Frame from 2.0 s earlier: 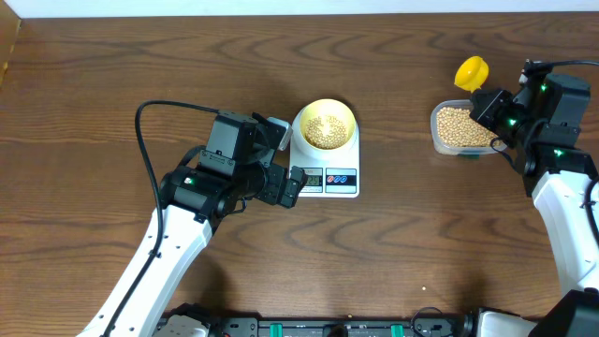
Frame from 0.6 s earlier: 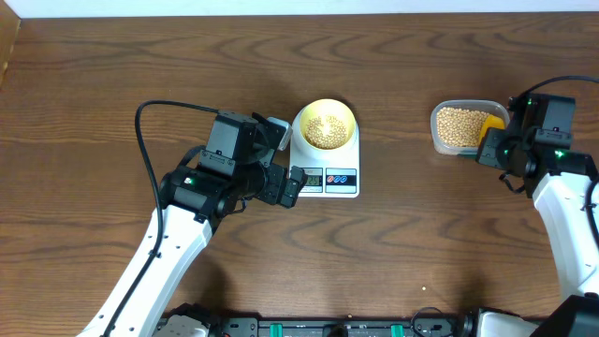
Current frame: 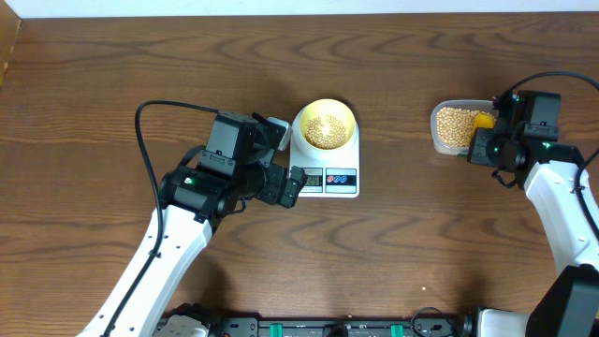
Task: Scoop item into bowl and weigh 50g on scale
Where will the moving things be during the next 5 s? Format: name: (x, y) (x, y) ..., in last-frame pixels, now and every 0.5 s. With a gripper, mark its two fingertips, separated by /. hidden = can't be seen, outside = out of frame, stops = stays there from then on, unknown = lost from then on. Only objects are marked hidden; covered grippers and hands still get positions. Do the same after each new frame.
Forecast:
yellow scoop: (483, 125) (473, 124) (469, 127) (467, 126) (467, 125) (473, 122) (483, 119) (486, 116) (466, 108) (425, 101) (384, 95)
robot's right gripper: (479, 144)/(479, 144) (466, 145)/(466, 145) (469, 143)/(469, 143) (468, 144)/(468, 144) (472, 141)/(472, 141) (483, 138)/(483, 138) (494, 136)/(494, 136) (499, 137)/(499, 137) (486, 132)/(486, 132) (446, 123)/(446, 123) (403, 113)/(403, 113)

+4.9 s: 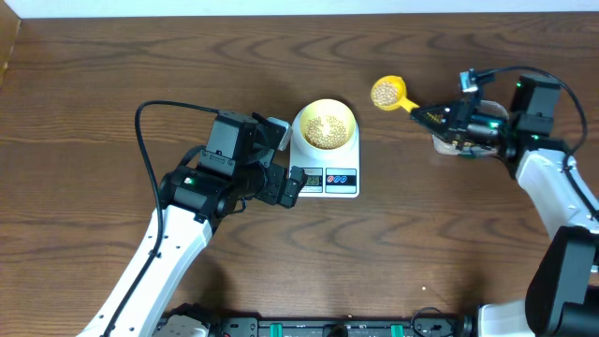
yellow scoop: (391, 95) (355, 96) (336, 103) (337, 106) (338, 109) (335, 108) (333, 105) (330, 104) (327, 107) (324, 110) (418, 99)
robot's right gripper: (413, 113)/(413, 113) (372, 114)/(372, 114) (352, 121)/(352, 121) (353, 131)/(353, 131) (351, 129)/(351, 129) (347, 127)/(347, 127) (344, 126)/(344, 126) (342, 128)/(342, 128) (339, 130)/(339, 130) (337, 133)/(337, 133) (421, 113)/(421, 113)

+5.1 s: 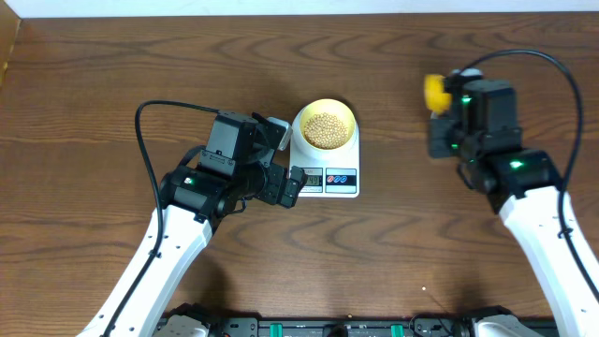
yellow scoop: (437, 96) (485, 113) (475, 119) (470, 124) (459, 127) (458, 128) (464, 128) (467, 123) (477, 115) (463, 109) (417, 111)
robot's right gripper: (444, 121)/(444, 121) (485, 134)/(485, 134) (474, 144)/(474, 144) (470, 141)/(470, 141) (462, 142)/(462, 142) (463, 144)/(463, 144) (473, 144)/(473, 144) (479, 141)/(479, 141) (494, 136)/(494, 136) (482, 130)/(482, 130) (435, 132)/(435, 132)

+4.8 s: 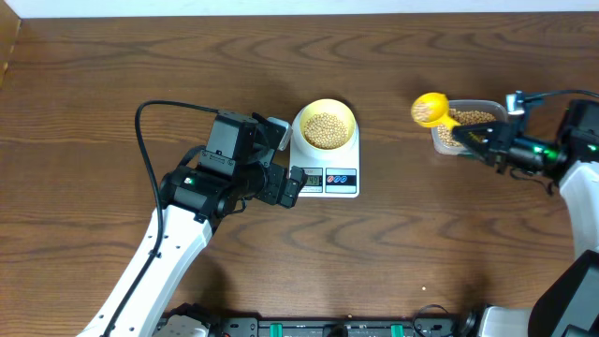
yellow scoop: (433, 111) (393, 109) (361, 104) (342, 105) (338, 107) (342, 106) (346, 106) (346, 105) (347, 104) (345, 106) (342, 110)
robot's right gripper: (453, 131)/(453, 131) (411, 127)/(411, 127) (376, 123)/(376, 123) (356, 124)/(356, 124) (356, 125)/(356, 125) (363, 124)/(363, 124) (359, 127)/(359, 127) (359, 127)/(359, 127) (362, 125)/(362, 125) (359, 125)/(359, 125) (356, 131)/(356, 131)

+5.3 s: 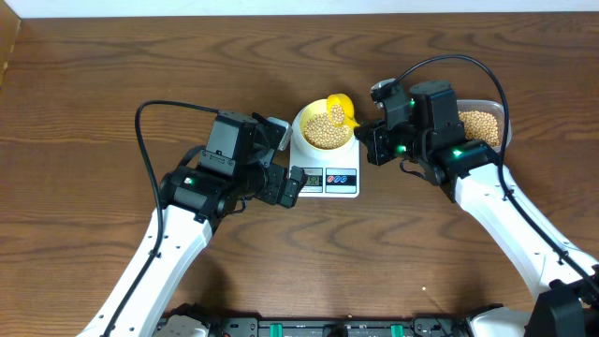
yellow scoop: (341, 111) (366, 104) (427, 90) (473, 109) (479, 120) (481, 126) (487, 118) (451, 112) (388, 107) (326, 103) (331, 113)
robot's right gripper: (356, 131)/(356, 131) (356, 123)/(356, 123) (437, 110)/(437, 110) (485, 126)/(485, 126) (491, 138)/(491, 138) (482, 148)/(482, 148) (495, 137)/(495, 137) (471, 122)/(471, 122) (383, 96)/(383, 96) (343, 123)/(343, 123) (346, 133)/(346, 133)

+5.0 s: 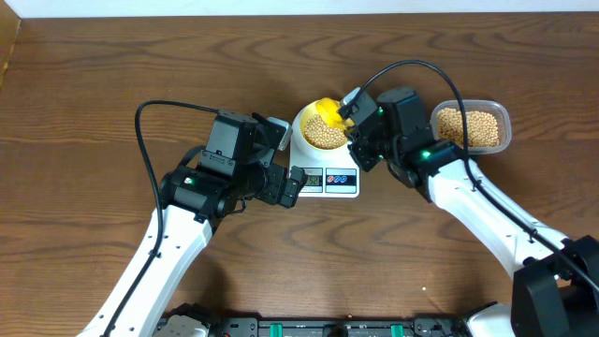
yellow scoop: (331, 113) (333, 115) (330, 119) (324, 125) (320, 126) (322, 122) (324, 117) stops
robot's right gripper: (346, 133)/(346, 133) (349, 135)/(349, 135) (343, 140)/(343, 140) (342, 143)/(342, 143) (335, 147)/(335, 147) (333, 134)/(333, 134) (343, 132)/(343, 132) (343, 142)/(343, 142) (337, 140)/(337, 140) (338, 139)/(338, 139) (341, 135)/(341, 135)

